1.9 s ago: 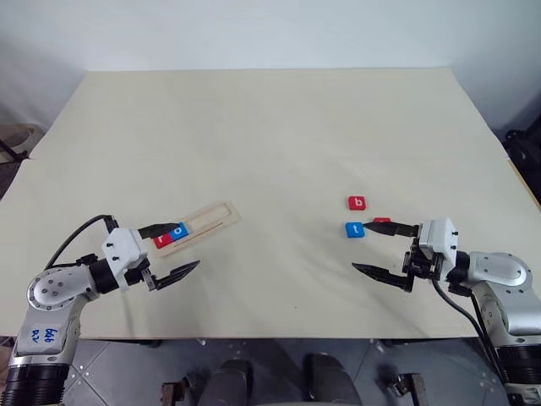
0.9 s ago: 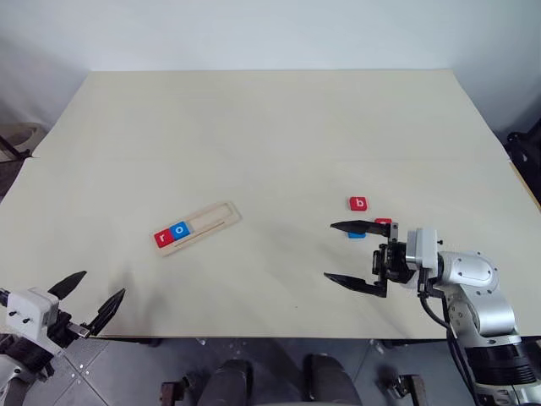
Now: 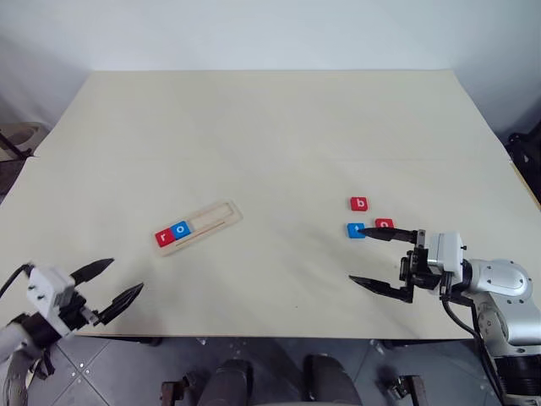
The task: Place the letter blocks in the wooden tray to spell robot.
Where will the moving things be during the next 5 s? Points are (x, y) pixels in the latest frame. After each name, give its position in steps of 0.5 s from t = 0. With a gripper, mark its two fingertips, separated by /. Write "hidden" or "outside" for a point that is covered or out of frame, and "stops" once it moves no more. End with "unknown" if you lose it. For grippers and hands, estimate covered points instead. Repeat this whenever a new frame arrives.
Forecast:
wooden tray: (197, 228) (193, 229) (196, 229) (202, 227) (262, 242) (283, 253) stops
red letter r block: (165, 237) (161, 239) (164, 236) (169, 235) (226, 242) (248, 248) stops
blue letter o block: (180, 230) (177, 231) (179, 229) (185, 228) (244, 240) (266, 248) stops
left gripper: (114, 259)/(144, 282) (147, 234)/(165, 261) (156, 225)/(173, 253) (168, 224)/(182, 251) (231, 229)/(235, 261) (254, 235)/(253, 267) (245, 233)/(246, 267) (232, 229)/(236, 265) (224, 222)/(231, 261) (231, 211)/(240, 250) (230, 212)/(239, 251)
right gripper: (356, 231)/(348, 276) (360, 231)/(349, 276) (360, 232)/(349, 276) (360, 229)/(348, 273) (383, 240)/(368, 283) (400, 255)/(382, 297) (417, 246)/(395, 281) (435, 231)/(407, 258) (439, 212)/(407, 230) (407, 209)/(379, 228) (407, 212)/(380, 233)

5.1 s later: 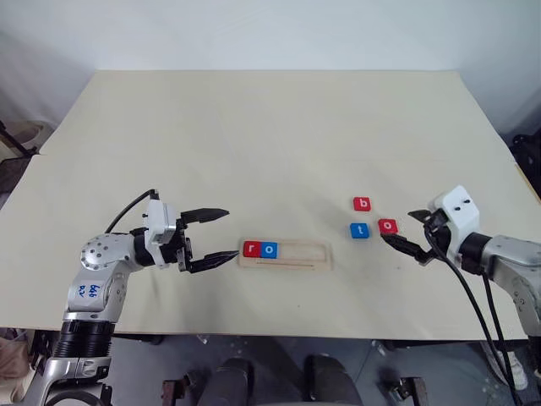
red letter r block: (252, 249) (251, 249) (249, 250) (247, 250) (241, 252) (242, 251) (241, 251) (241, 251) (245, 250) stops
blue letter o block: (269, 250) (268, 250) (266, 250) (264, 251) (258, 252) (260, 251) (258, 251) (258, 251) (262, 251) stops
red letter b block: (362, 204) (361, 204) (358, 203) (357, 202) (351, 199) (363, 207) (372, 255) (365, 255) (370, 258) stops
red letter o block: (388, 226) (386, 226) (385, 225) hidden hidden hidden (375, 222) (375, 222) (380, 223) stops
blue letter t block: (359, 231) (358, 230) (357, 230) (353, 229) (347, 228) (350, 228) (347, 228) (347, 228) (353, 228) stops
left gripper: (230, 212)/(239, 251) (230, 212)/(239, 252) (228, 214)/(238, 253) (227, 215)/(238, 255) (227, 216)/(238, 255) (229, 217)/(238, 258) (237, 217)/(244, 258) (237, 217)/(244, 257) (235, 217)/(243, 257) (230, 226)/(236, 267) (227, 230)/(234, 271)
right gripper: (407, 213)/(380, 234) (405, 216)/(378, 235) (390, 195)/(360, 211) (365, 200)/(341, 209) (358, 198)/(344, 204) (371, 203)/(356, 212) (380, 253)/(364, 261) (372, 250)/(339, 261) (384, 239)/(367, 271) (392, 239)/(387, 275) (376, 236)/(379, 272)

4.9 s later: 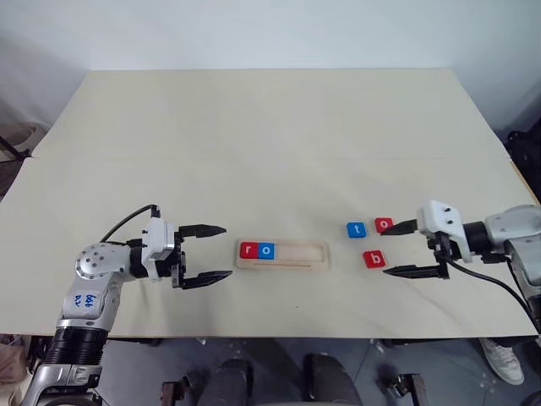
red letter b block: (374, 259) (373, 259) (361, 253) (309, 247) (282, 246) (280, 250) stops
left gripper: (227, 230)/(233, 271) (228, 230)/(236, 271) (230, 228)/(238, 271) (230, 228)/(238, 270) (230, 229)/(238, 270) (230, 228)/(238, 270) (231, 226)/(239, 268) (235, 224)/(242, 264) (236, 222)/(243, 262) stops
right gripper: (380, 233)/(382, 271) (362, 244)/(368, 277) (356, 244)/(357, 263) (304, 238)/(303, 256) (277, 237)/(275, 255) (276, 234)/(275, 263) (311, 232)/(304, 263) (390, 232)/(368, 255) (425, 233)/(397, 254) (402, 221)/(376, 242) (394, 218)/(368, 239)

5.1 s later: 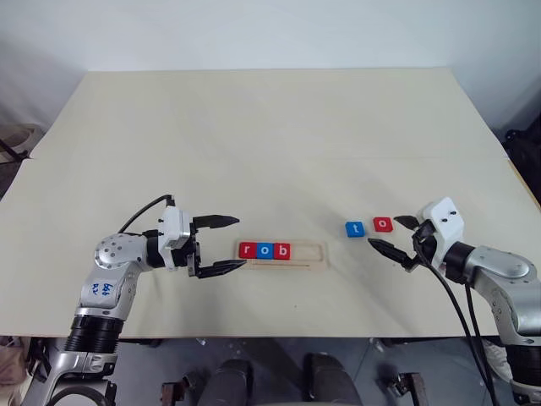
red letter o block: (383, 224) (383, 224) (383, 224) (385, 224) (389, 233) (374, 253) (373, 257) (372, 257) (376, 258) (376, 258) (370, 253)
left gripper: (240, 221)/(247, 261) (240, 220)/(247, 260) (241, 219)/(248, 260) (240, 218)/(248, 259) (240, 219)/(249, 260) (241, 222)/(249, 262) (241, 222)/(249, 262) (239, 222)/(248, 263) (235, 224)/(244, 265) (237, 232)/(243, 275) (241, 233)/(247, 277)
right gripper: (393, 218)/(367, 239) (393, 219)/(366, 233) (394, 220)/(364, 226) (391, 222)/(376, 225) (396, 229)/(380, 235) (384, 248)/(356, 250) (391, 236)/(363, 252) (460, 254)/(441, 284) (410, 235)/(403, 271) (379, 236)/(383, 271) (370, 244)/(372, 263)

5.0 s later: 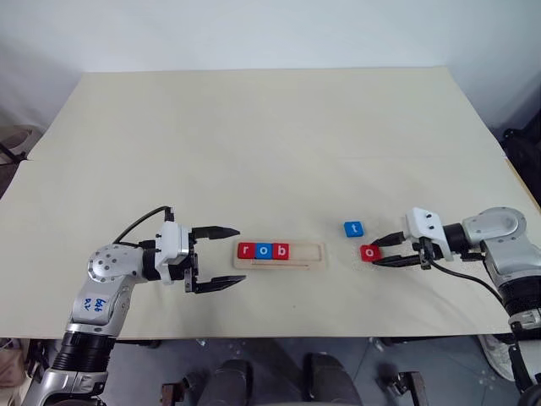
red letter o block: (370, 253) (340, 235) (303, 244) (298, 250) stops
blue letter t block: (353, 229) (354, 229) hidden hidden hidden (356, 229) (354, 229) (356, 229) (361, 231) (374, 239) (370, 250)
left gripper: (241, 233)/(247, 277) (239, 232)/(246, 275) (238, 231)/(246, 274) (238, 230)/(246, 272) (238, 229)/(246, 271) (238, 228)/(246, 271) (241, 221)/(249, 261) (239, 224)/(248, 265) stops
right gripper: (370, 244)/(372, 263) (342, 226)/(341, 245) (304, 236)/(304, 254) (299, 241)/(298, 259) (303, 230)/(303, 265) (379, 220)/(362, 248) (410, 230)/(384, 254) (365, 219)/(336, 232) (366, 222)/(345, 229) (379, 227)/(360, 235) (387, 231)/(370, 253)

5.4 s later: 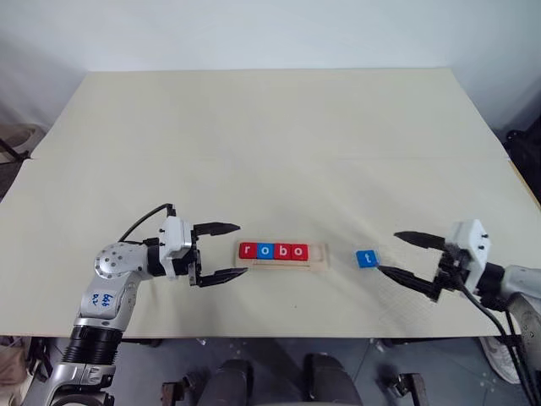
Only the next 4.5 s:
blue letter t block: (367, 259) (366, 258) (367, 259) (365, 257) (349, 253) (319, 248) (317, 250) (316, 251) stops
right gripper: (393, 234)/(377, 266) (404, 242)/(398, 279) (378, 242)/(382, 280) (367, 245)/(371, 270) (351, 244)/(353, 263) (321, 239)/(322, 257) (316, 232)/(319, 263) (324, 235)/(325, 255) (326, 248)/(326, 252) (321, 250)/(321, 253)

